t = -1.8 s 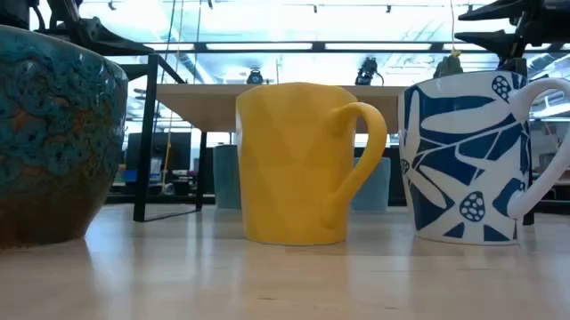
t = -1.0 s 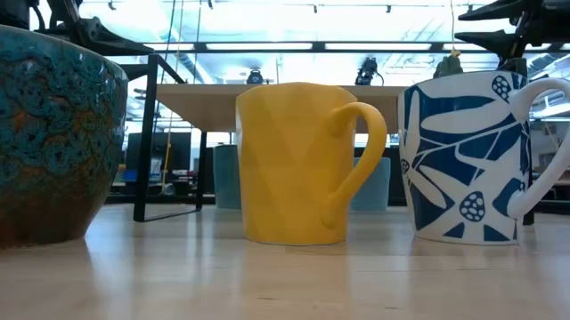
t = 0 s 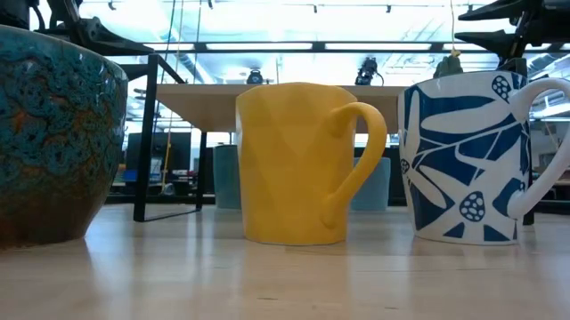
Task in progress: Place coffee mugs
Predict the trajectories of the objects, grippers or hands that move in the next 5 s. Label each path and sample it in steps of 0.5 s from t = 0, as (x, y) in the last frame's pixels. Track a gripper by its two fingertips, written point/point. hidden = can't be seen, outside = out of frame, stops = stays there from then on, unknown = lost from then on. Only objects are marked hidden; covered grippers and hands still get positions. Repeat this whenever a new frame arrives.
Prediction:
robot's left gripper: (157, 64)/(154, 52) (157, 64)/(154, 52) (159, 62)/(157, 50) (158, 68)/(158, 57) (158, 56)/(157, 45) (150, 31)/(148, 22) (149, 27)/(143, 10) (149, 26)/(142, 10) (147, 21)/(137, 3) (146, 27)/(137, 10) (146, 28)/(137, 11)
robot's right gripper: (456, 21)/(453, 35) (456, 21)/(453, 35) (458, 7)/(454, 21) outside outside/(419, 1) outside outside/(393, 9) outside/(545, 10) outside outside outside

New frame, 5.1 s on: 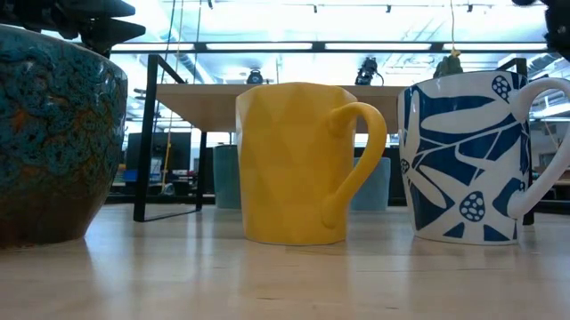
pink ribbed mug: hidden hidden hidden (449, 39) (445, 42) (444, 45) (444, 46) (438, 47) (433, 47) stops
robot's left gripper: (146, 28)/(137, 11) (146, 28)/(137, 11) (146, 28)/(137, 11) (143, 23)/(133, 5) (150, 21)/(141, 3) (154, 16)/outside (154, 16)/outside (161, 22)/(155, 7) (173, 19)/(168, 4) (239, 28)/(237, 15) (316, 35)/(317, 20)
robot's right gripper: outside outside outside (432, 19)/(433, 21) (428, 26)/(429, 28) (426, 31)/(427, 33) (420, 29)/(425, 40) (368, 6)/(377, 24) (365, 26)/(372, 38) (369, 54)/(375, 62) (368, 63)/(372, 70)

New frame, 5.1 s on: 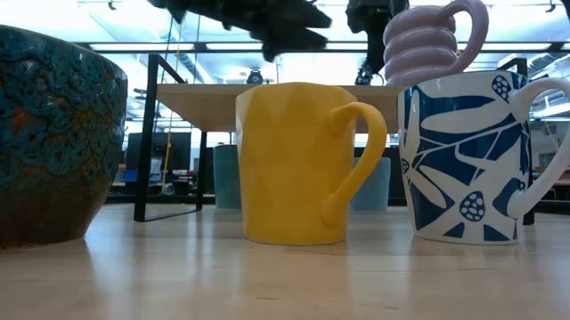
pink ribbed mug: (433, 47) (440, 48) (447, 48) stops
robot's left gripper: (329, 38)/(332, 20) (378, 76)/(392, 61) (387, 81)/(403, 65) (384, 78)/(396, 68) (373, 48)/(382, 35) (324, 67)/(330, 53) (250, 42)/(252, 24) (207, 34)/(210, 18) (189, 26)/(191, 8) (187, 30)/(188, 11) (187, 31)/(188, 12)
robot's right gripper: (369, 65)/(373, 72) (375, 65)/(378, 73) (375, 64)/(378, 72) (375, 64)/(377, 72) (365, 73)/(368, 80) (355, 111)/(357, 116) (347, 120)/(351, 125) (350, 139)/(351, 141) (347, 145)/(345, 145) (353, 160)/(351, 162) (356, 172)/(354, 173)

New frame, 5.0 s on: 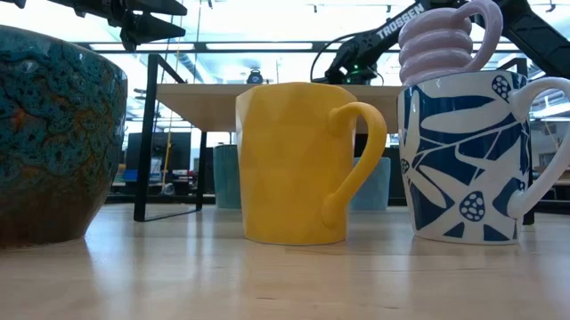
light blue mug: (368, 184) (366, 180) (363, 176) (368, 168) (377, 146) (390, 102) (400, 66) (397, 66) (395, 65) (396, 68) (402, 75)
robot's left gripper: (187, 31)/(188, 12) (187, 31)/(188, 12) (187, 32)/(188, 13) (187, 31)/(188, 12) (187, 31)/(188, 12) (187, 29)/(189, 10) (189, 23)/(189, 2) (204, 33)/(202, 10) (232, 35)/(232, 12) (270, 38)/(270, 14) (307, 30)/(312, 8)
robot's right gripper: (356, 172)/(354, 173) (357, 172)/(357, 172) (357, 160)/(357, 160) (364, 158)/(364, 158) (367, 131)/(367, 131) (371, 79)/(371, 80) (394, 61)/(393, 61) (386, 73)/(385, 74) (385, 71)/(384, 71) (385, 70)/(384, 71) (393, 82)/(393, 83)

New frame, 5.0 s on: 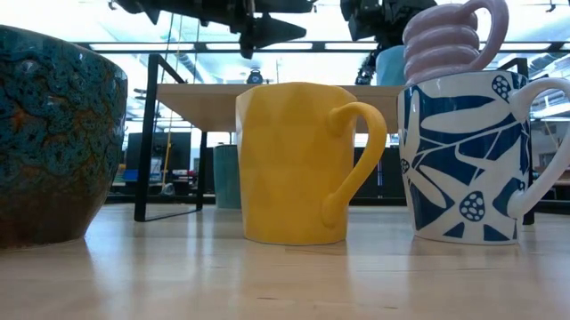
robot's left gripper: (307, 30)/(312, 8) (325, 76)/(335, 60) (324, 56)/(330, 40) (281, 91)/(287, 77) (254, 104)/(260, 95) (241, 113)/(247, 106) (254, 127)/(261, 123) (253, 138)/(264, 134) (254, 159)/(264, 157) (256, 165)/(259, 164) (259, 163)/(260, 163)
robot's right gripper: (393, 82)/(393, 83) (396, 82)/(391, 86) (382, 55)/(378, 59) (354, 41)/(352, 45) (363, 25)/(362, 29) outside/(361, 1) outside outside (363, 10)/(362, 12) stops

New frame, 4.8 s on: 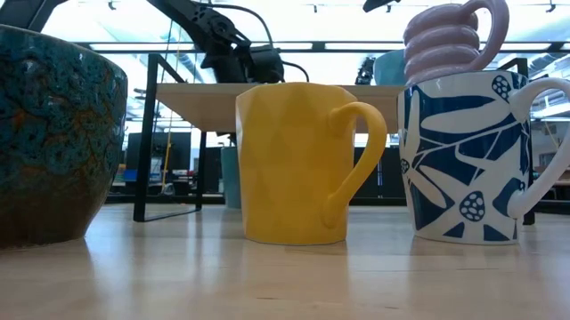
teal mug with white handle: (247, 178) hidden hidden (287, 69) (298, 54) (302, 63) (306, 66) stops
robot's left gripper: (258, 164)/(259, 163) (263, 146)/(264, 146) (266, 97)/(266, 96) (291, 51)/(291, 50) (300, 38)/(301, 37) (305, 52)/(306, 50) (310, 51)/(312, 46) (317, 32)/(320, 24) (293, 42)/(293, 36) (293, 36)/(292, 29) (274, 25)/(275, 19)
robot's right gripper: (365, 7)/(364, 10) (365, 7)/(364, 10) (372, 1)/(371, 4) outside outside outside outside (371, 7)/(369, 10) (351, 26)/(349, 28) (360, 25)/(356, 30) (361, 14)/(357, 19)

